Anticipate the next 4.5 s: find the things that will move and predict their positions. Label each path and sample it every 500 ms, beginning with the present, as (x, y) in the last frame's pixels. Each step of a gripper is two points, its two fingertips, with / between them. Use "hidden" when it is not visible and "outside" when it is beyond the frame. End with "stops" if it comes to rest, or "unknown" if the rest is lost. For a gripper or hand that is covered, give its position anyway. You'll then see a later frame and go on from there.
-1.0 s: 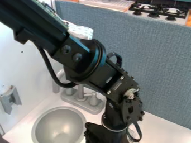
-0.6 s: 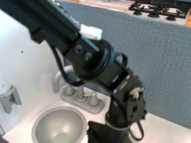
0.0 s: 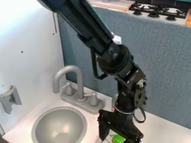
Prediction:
black robot gripper: (102, 140)/(126, 142) (104, 138)/(125, 142) (107, 140)/(124, 142) (110, 142)/(123, 142) (107, 140)/(120, 142) outside outside outside outside outside

